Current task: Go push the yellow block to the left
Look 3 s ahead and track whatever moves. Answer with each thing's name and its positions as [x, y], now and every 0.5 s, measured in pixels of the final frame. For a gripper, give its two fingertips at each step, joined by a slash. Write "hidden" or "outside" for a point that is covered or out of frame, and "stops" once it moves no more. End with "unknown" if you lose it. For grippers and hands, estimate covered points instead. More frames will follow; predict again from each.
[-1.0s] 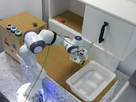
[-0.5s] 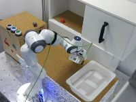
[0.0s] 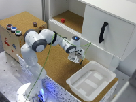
yellow block: hidden hidden [68, 56] [64, 54] [62, 53] [61, 52] [60, 51]
gripper: [76, 58]/[76, 58] [74, 56]/[74, 56] [71, 54]/[71, 54] [66, 52]/[66, 52] [62, 49]/[62, 49] [61, 47]/[61, 47] [62, 45]/[60, 44]

